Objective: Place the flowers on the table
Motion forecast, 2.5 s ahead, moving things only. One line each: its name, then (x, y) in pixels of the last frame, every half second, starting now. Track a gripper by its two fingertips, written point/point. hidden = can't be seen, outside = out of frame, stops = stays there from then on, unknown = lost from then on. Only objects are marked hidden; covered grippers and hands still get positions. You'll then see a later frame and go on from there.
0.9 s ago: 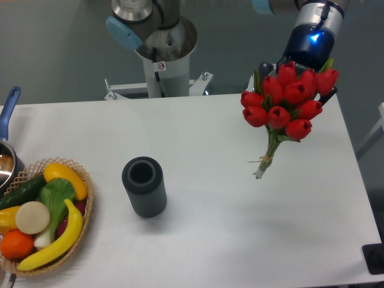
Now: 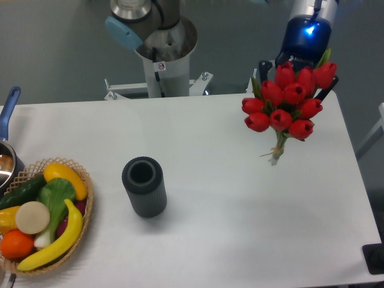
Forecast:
red tulip bouquet: (287, 106) (280, 116) (264, 140) (254, 158) (249, 177) (250, 187)
gripper: (294, 125)/(271, 120) (295, 125)/(274, 123) (282, 136)/(265, 134) (271, 154)/(256, 149) (262, 173)/(249, 167) (272, 177)/(243, 164)

